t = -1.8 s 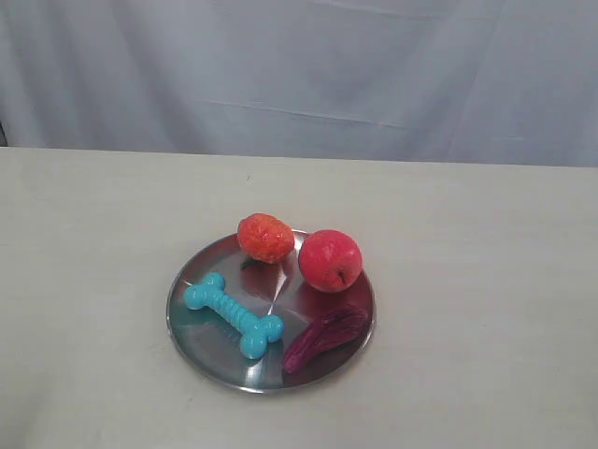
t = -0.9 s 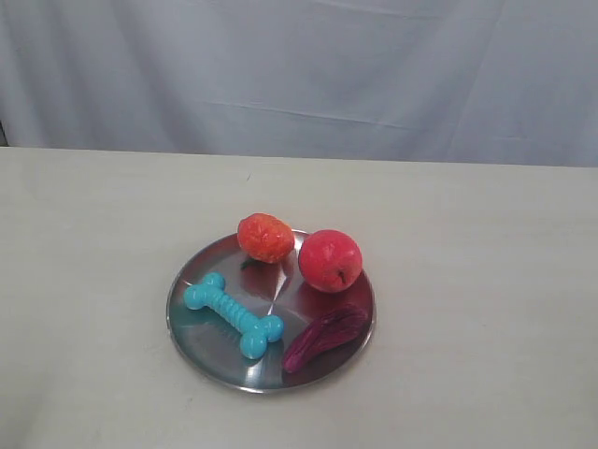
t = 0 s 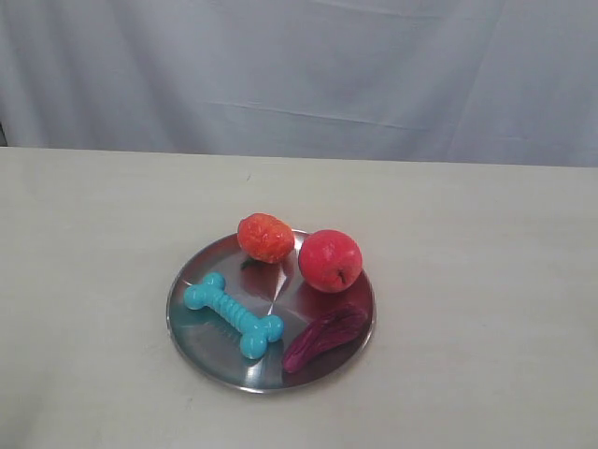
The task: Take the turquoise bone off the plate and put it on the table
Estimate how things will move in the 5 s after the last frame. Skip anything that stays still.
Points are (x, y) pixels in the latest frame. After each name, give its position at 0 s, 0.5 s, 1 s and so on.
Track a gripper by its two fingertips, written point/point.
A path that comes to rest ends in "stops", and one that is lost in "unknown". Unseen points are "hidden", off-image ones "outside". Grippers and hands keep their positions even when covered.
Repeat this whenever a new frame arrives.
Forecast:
robot's right gripper: outside outside (544, 149)/(544, 149) (307, 221)/(307, 221) (241, 281)/(241, 281) (223, 294)/(253, 272) (209, 303)/(246, 276) (208, 320)/(244, 293) (207, 316)/(242, 289) (210, 327)/(245, 300) (219, 324)/(239, 309)

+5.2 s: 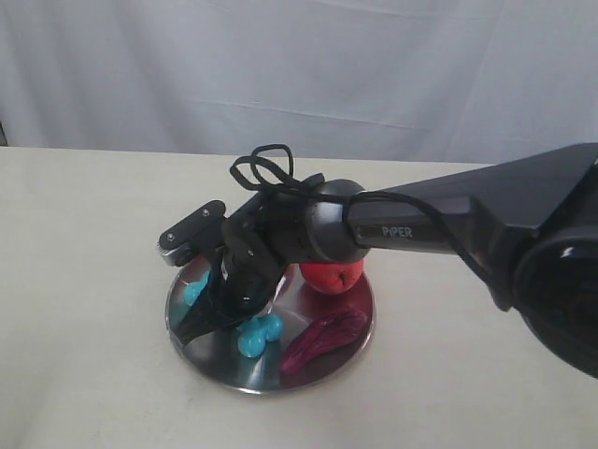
turquoise toy bone: (232, 312) (220, 263) (227, 266) (347, 209) (387, 247) (428, 285) (427, 294) (426, 303) (425, 306) stops
robot's right gripper: (219, 321)/(239, 305) (207, 272)/(229, 257) (215, 274)/(237, 259) (321, 219)/(345, 210) (429, 253)/(457, 248) (414, 281)/(441, 282) (421, 288)/(445, 289) (414, 305)/(438, 305) (409, 303)/(441, 304) (393, 287)/(470, 293) (459, 213)/(562, 226)

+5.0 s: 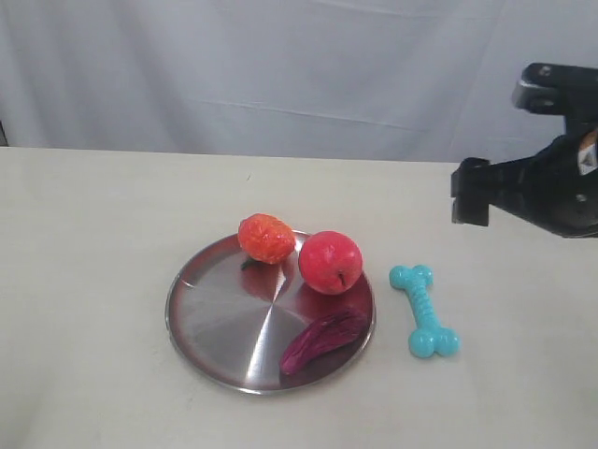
robot's right gripper: (459, 213)/(562, 226) outside outside outside outside outside outside outside outside stops

